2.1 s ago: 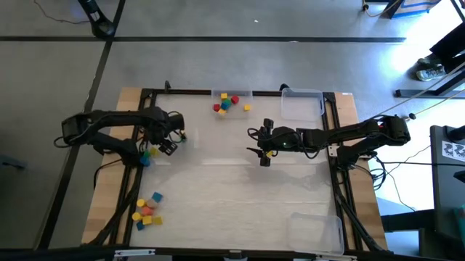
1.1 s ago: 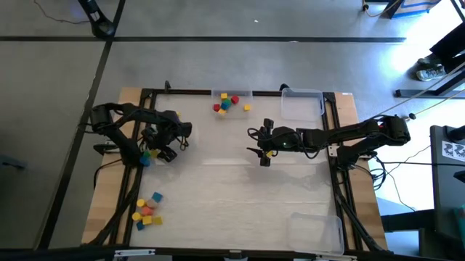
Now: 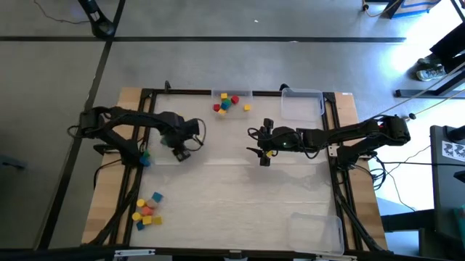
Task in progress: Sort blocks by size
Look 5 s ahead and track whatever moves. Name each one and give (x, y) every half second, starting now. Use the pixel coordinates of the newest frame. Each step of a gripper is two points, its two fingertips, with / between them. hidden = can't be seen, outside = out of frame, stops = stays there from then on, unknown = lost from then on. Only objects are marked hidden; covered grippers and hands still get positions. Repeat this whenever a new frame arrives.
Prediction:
robot's left gripper: (175, 147)/(178, 152) (191, 146)/(193, 151) (193, 144)/(196, 151) (184, 138)/(188, 145) (162, 163)/(167, 169) (160, 177)/(166, 184) (153, 188)/(162, 193) (154, 193)/(162, 198) (154, 192)/(162, 198) (157, 195)/(161, 198) (166, 188)/(170, 191)

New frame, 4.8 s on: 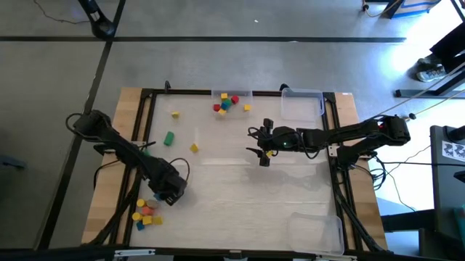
blue cube: (158, 196) hidden (215, 137) (216, 136) (217, 140) (217, 139) (220, 138) (235, 106) (240, 99) (242, 100) (238, 107)
robot's left gripper: (160, 192)/(164, 196) (183, 171)/(186, 175) (217, 139)/(218, 143) (220, 133)/(220, 137) (220, 138)/(220, 142) (220, 136)/(220, 142) (210, 129)/(211, 136) (194, 124)/(199, 131) stops
robot's right gripper: (246, 148)/(248, 136) (246, 143)/(248, 131) (236, 145)/(238, 133) (223, 142)/(226, 129) (215, 148)/(215, 136) (214, 146)/(214, 139) (217, 140)/(217, 133) (232, 108)/(234, 102) (239, 102)/(242, 98) (239, 101)/(243, 95) (237, 104)/(242, 93)

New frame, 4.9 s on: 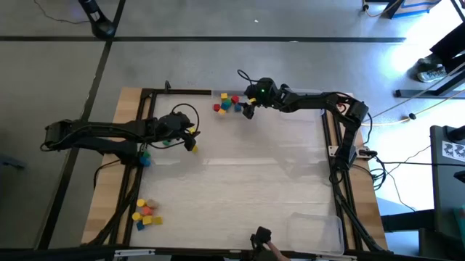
dark yellow cube: (157, 220) (157, 220) (157, 220) (157, 220) (157, 220) (157, 220) (157, 220) hidden hidden hidden (179, 208)
robot's left gripper: (194, 125)/(200, 132) (198, 127)/(203, 135) (194, 146)/(196, 156) (178, 171)/(180, 182) (160, 198)/(165, 207) (148, 231)/(152, 240) (145, 223)/(148, 231) (152, 225)/(153, 234) (155, 224)/(157, 232) (153, 221)/(154, 229) (168, 209)/(169, 217)
robot's right gripper: (238, 104)/(243, 94) (238, 126)/(240, 114) (241, 148)/(241, 135) (242, 149)/(242, 136) (242, 149)/(242, 136) (240, 148)/(241, 135) stops

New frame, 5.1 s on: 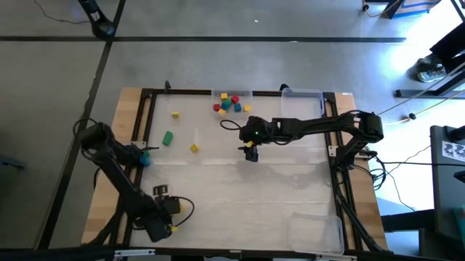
bright yellow cube: hidden hidden (172, 213) (172, 216) (172, 216) (171, 216) (171, 215) (174, 201) (177, 186) (184, 167) (196, 143)
robot's left gripper: (172, 206)/(172, 215) (171, 202)/(171, 210) (169, 204)/(169, 213) (171, 208)/(171, 217) (171, 213)/(170, 222) (172, 212)/(171, 221) (171, 209)/(171, 218) (172, 208)/(171, 214) (174, 189)/(173, 195) (185, 166)/(184, 173) (198, 144)/(199, 150)
robot's right gripper: (238, 148)/(240, 136) (239, 148)/(240, 136) (239, 148)/(240, 136) (239, 148)/(240, 136) (239, 149)/(241, 137) (239, 149)/(241, 136) (239, 148)/(241, 136) (239, 148)/(241, 136) (239, 146)/(241, 134) (238, 132)/(240, 119) (229, 127)/(229, 113)

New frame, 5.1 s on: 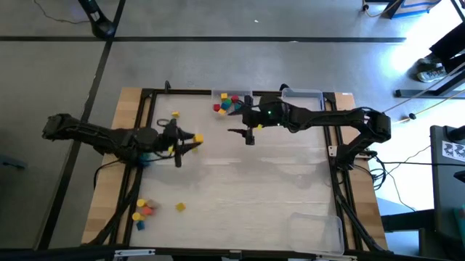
bright yellow cube: (198, 138) (202, 136) (205, 134) (208, 133) (208, 134) (209, 133) (217, 121) (236, 93) (242, 91) (240, 101) (238, 112)
robot's left gripper: (199, 138)/(200, 144) (204, 131)/(205, 135) (209, 132)/(209, 137) (210, 133)/(210, 137) (210, 135)/(210, 140) (210, 134)/(210, 140) (200, 126)/(203, 135) (196, 128)/(200, 136) (196, 128)/(200, 136) (194, 130)/(198, 138) (188, 137)/(192, 145)
robot's right gripper: (228, 129)/(228, 115) (225, 132)/(225, 118) (211, 139)/(212, 125) (209, 141)/(209, 126) (203, 138)/(203, 128) (203, 137)/(203, 130) (214, 121)/(214, 114) (235, 94)/(238, 88) (240, 95)/(243, 90) (238, 98)/(243, 90) (237, 102)/(242, 93)

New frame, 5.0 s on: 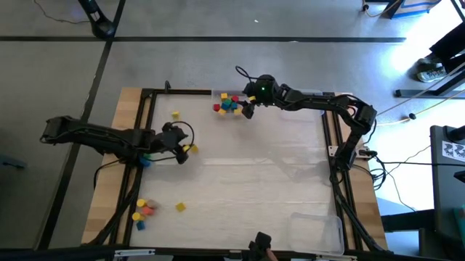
yellow triangular block: (194, 148) (194, 148) (195, 148) (197, 147) (200, 144) (203, 141) stops
robot's left gripper: (188, 137)/(192, 145) (191, 142)/(194, 150) (195, 144)/(198, 152) (196, 145)/(198, 149) (204, 140)/(206, 146) (206, 138)/(207, 144) (207, 140)/(206, 145) (207, 139)/(206, 145) (207, 139)/(206, 145) (207, 138)/(206, 147) (196, 129)/(197, 138)
robot's right gripper: (237, 102)/(242, 93) (239, 104)/(243, 94) (239, 103)/(243, 94) (235, 111)/(239, 101) (225, 134)/(225, 122) (215, 142)/(214, 130) (206, 148)/(205, 136) (198, 148)/(197, 136) (197, 145)/(197, 138) (197, 144)/(197, 136) (199, 139)/(199, 131)

